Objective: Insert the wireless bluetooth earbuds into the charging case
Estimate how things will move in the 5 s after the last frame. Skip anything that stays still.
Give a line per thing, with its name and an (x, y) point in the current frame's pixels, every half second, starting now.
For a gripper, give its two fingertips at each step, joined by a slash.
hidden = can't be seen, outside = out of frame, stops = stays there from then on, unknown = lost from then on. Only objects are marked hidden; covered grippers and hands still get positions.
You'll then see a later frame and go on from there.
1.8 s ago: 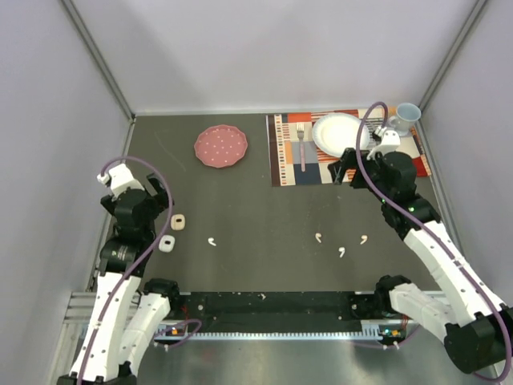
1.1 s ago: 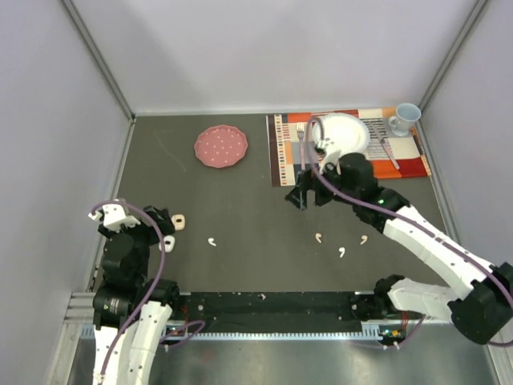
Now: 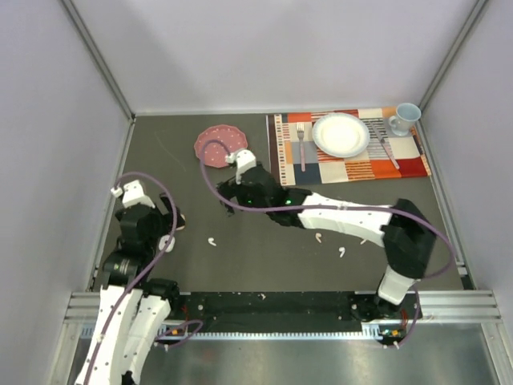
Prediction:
beige earbud charging case: (178, 222) (179, 222) (179, 222) (180, 222) hidden hidden hidden hidden hidden hidden (275, 236)
robot's left gripper: (148, 220)/(176, 209) (167, 222)/(190, 214) (169, 223)/(193, 216) (173, 227)/(192, 221) (181, 225)/(193, 222) (218, 213)/(230, 215) (257, 219)/(267, 227) (264, 226)/(271, 237) (269, 231)/(274, 243) (264, 226)/(274, 249) (242, 202)/(264, 220)
robot's right gripper: (222, 201)/(246, 186) (278, 175)/(306, 168) (299, 181)/(327, 174) (304, 191)/(333, 183) (306, 194)/(335, 187) (310, 191)/(339, 186) (329, 190)/(359, 192) (332, 190)/(361, 194) (335, 189)/(365, 193) (342, 187)/(373, 190) (354, 175)/(385, 176)

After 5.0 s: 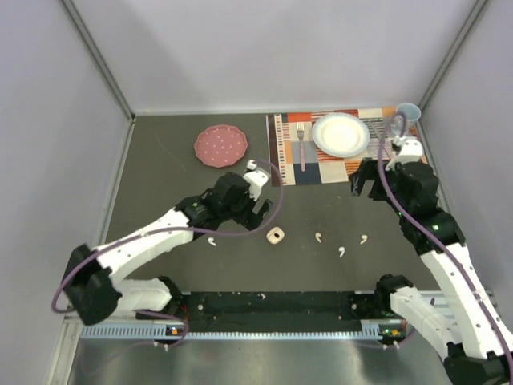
beige earbud charging case: (275, 236) (275, 236) (275, 236) (275, 236) (270, 238) (263, 242) stops
robot's left gripper: (240, 201)/(262, 218) (215, 206)/(241, 216) (199, 208)/(227, 214) (194, 215)/(222, 220) (194, 215)/(222, 220) (195, 216)/(223, 221) (196, 217)/(224, 222) (185, 213)/(214, 216) stops
robot's right gripper: (351, 176)/(381, 176) (305, 219)/(323, 203) (283, 230)/(300, 221) (272, 236)/(289, 228) (263, 244)/(278, 236) (256, 252)/(271, 244) (257, 259)/(269, 245) (273, 247)/(281, 223) (267, 254)/(267, 231) (264, 254)/(263, 234) (263, 251)/(262, 235)

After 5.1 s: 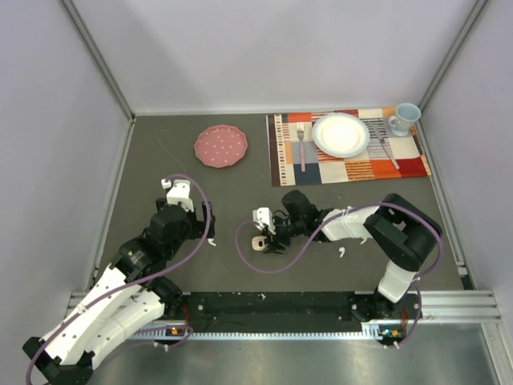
beige earbud charging case: (260, 244) (258, 241) (265, 219) (274, 213) (281, 211) stops
robot's left gripper: (184, 215)/(213, 217) (186, 215)/(214, 218) (195, 214)/(222, 218) (246, 202)/(263, 213) (265, 207)/(277, 216) (273, 209)/(283, 215) (278, 211)/(284, 215) stops
robot's right gripper: (263, 251)/(262, 235) (262, 246)/(261, 236) (266, 224)/(269, 213) (278, 215)/(283, 203) (281, 218)/(285, 206) (280, 219)/(285, 207) (279, 218)/(284, 206) (280, 217)/(285, 205) (280, 217)/(285, 205) (279, 219)/(284, 207) (277, 224)/(287, 201)

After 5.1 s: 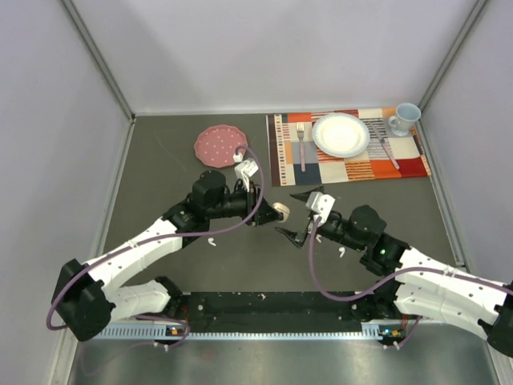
beige earbud charging case: (280, 212) (249, 195) (242, 198) stops
robot's left gripper: (279, 213)/(282, 216) (246, 195)/(251, 201) (242, 195)/(247, 202) (244, 197)/(249, 204) (245, 196)/(250, 203) (247, 197)/(251, 204) (247, 198)/(251, 206) (247, 197)/(252, 208) (247, 196)/(256, 211) (246, 194)/(254, 207) (249, 194)/(255, 205)
robot's right gripper: (276, 226)/(290, 196) (278, 188)/(298, 174) (257, 192)/(269, 194) (246, 194)/(250, 201) (244, 198)/(246, 204) stops

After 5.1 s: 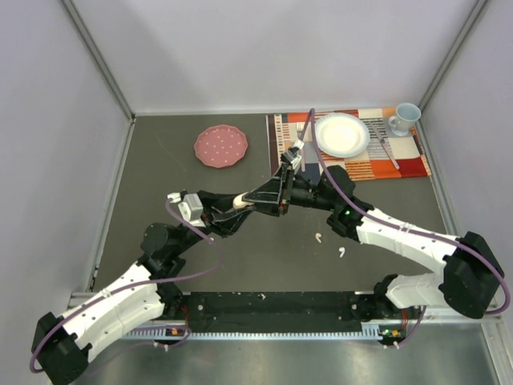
beige earbud charging case: (244, 201) (243, 200) (242, 203) (246, 209) (251, 212) (252, 213) (253, 214) (250, 213) (245, 215) (241, 217) (237, 219)
robot's left gripper: (249, 194)/(255, 205) (249, 196)/(254, 203) (244, 196)/(248, 203) (256, 208)/(259, 216) (259, 210)/(261, 218) (260, 211)/(262, 220) (261, 214)/(263, 223) (258, 215)/(260, 224) (250, 214)/(253, 223) (247, 217)/(250, 226) (245, 219)/(248, 228)
robot's right gripper: (243, 198)/(244, 204) (243, 197)/(243, 203) (250, 196)/(257, 203) (268, 204)/(280, 193) (263, 216)/(275, 198) (261, 214)/(275, 197) (259, 206)/(274, 191) (258, 201)/(275, 188) (300, 177)/(322, 178) (353, 210)/(371, 219) (363, 229)/(376, 237)

